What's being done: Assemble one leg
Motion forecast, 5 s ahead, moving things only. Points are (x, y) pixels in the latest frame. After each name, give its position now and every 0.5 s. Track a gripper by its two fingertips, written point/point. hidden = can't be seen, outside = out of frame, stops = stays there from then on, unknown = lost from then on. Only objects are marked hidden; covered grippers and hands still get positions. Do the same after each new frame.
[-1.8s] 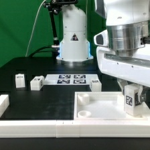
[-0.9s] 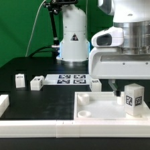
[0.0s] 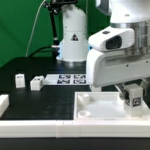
robot gripper: (127, 99)/(143, 96) (127, 99)/(143, 96) (123, 98)/(143, 99) (126, 96)/(141, 101) (126, 95)/(143, 103) (122, 95)/(149, 103) (120, 97)/(149, 98) (118, 102)/(149, 97) (123, 101)/(141, 99) (124, 99)/(142, 101) (127, 97)/(142, 104)

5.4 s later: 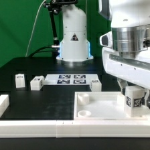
robot gripper: (125, 96)/(146, 107) (118, 98)/(149, 103) (118, 102)/(149, 100) (125, 102)/(143, 99) (125, 101)/(143, 100) (123, 99)/(141, 102) (127, 97)/(139, 104) (122, 97)/(148, 104) (119, 99)/(149, 100) (119, 102)/(149, 97) (122, 102)/(143, 98)

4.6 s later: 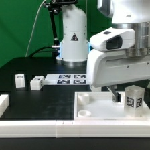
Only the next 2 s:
white table leg with tags: (134, 101) (131, 102) (131, 102) (130, 102) (128, 102)
white square tabletop: (107, 107) (105, 107) (105, 107) (104, 106) (103, 106)
robot gripper: (119, 102)/(149, 97) (123, 102)/(142, 98) (124, 101)/(141, 98) (121, 100)/(140, 100) (115, 98)/(139, 102)

